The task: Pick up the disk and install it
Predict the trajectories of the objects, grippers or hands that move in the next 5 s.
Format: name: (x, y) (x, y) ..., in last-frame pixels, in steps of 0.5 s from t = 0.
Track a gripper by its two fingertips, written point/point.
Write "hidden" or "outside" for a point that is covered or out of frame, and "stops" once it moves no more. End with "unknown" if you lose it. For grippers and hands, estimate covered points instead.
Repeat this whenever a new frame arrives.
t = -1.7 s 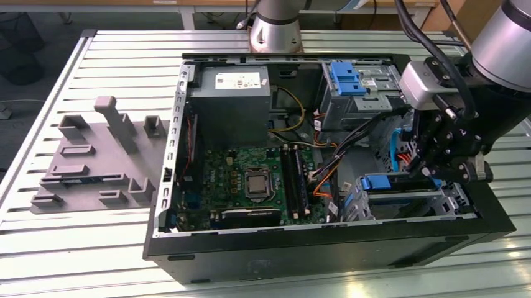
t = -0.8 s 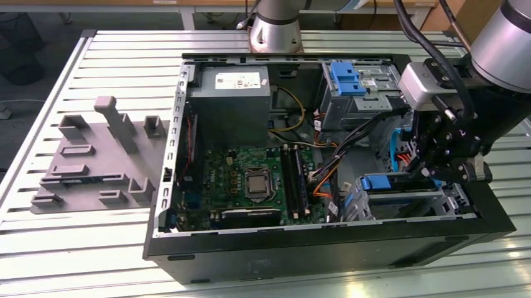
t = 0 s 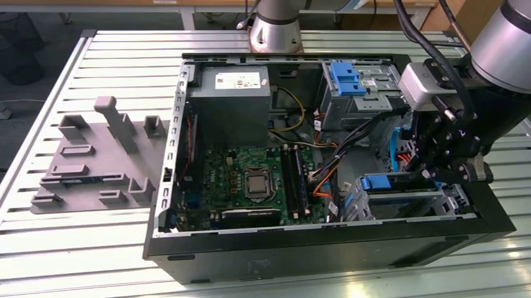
gripper: (414, 172)/(417, 176) (416, 168)/(420, 176) (418, 166)/(422, 174) (419, 168)/(421, 171) (420, 169)/(420, 170) (420, 169)/(420, 170) (420, 169)/(420, 170) (418, 170)/(418, 170) (413, 170)/(413, 171) (409, 170)/(409, 171) (404, 170)/(405, 171)

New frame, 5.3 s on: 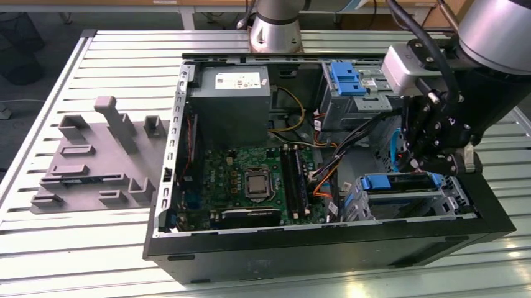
gripper: (406, 167)/(406, 167) (410, 160)/(410, 161) (411, 153)/(412, 153) (413, 147)/(413, 147) (414, 144)/(414, 144) (413, 143)/(414, 143) (411, 139)/(412, 139) (411, 134)/(411, 134) (409, 129)/(409, 130) (408, 128)/(409, 130) (406, 124)/(409, 129)

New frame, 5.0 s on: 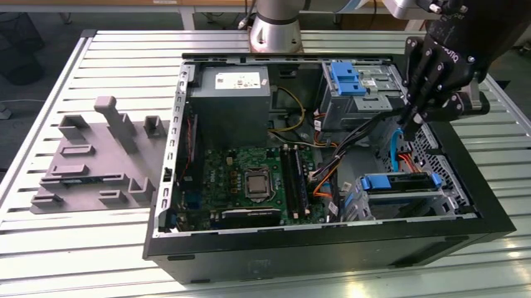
gripper: (406, 124)/(409, 129) (405, 124)/(409, 132) (404, 128)/(409, 136) (405, 133)/(409, 141) (404, 138)/(409, 146) (404, 143)/(406, 146) (403, 144)/(405, 147) (403, 144)/(405, 148) (403, 146)/(405, 150) (401, 150)/(403, 153) (399, 153)/(401, 156)

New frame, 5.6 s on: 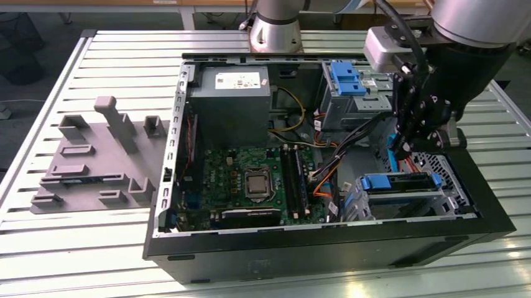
gripper: (398, 151)/(400, 154) (398, 150)/(399, 154) (399, 156)/(401, 160) (400, 160)/(401, 163) (399, 158)/(400, 162) (398, 158)/(400, 162) (399, 162)/(401, 166) (400, 165)/(402, 168) (401, 167)/(403, 171) stops

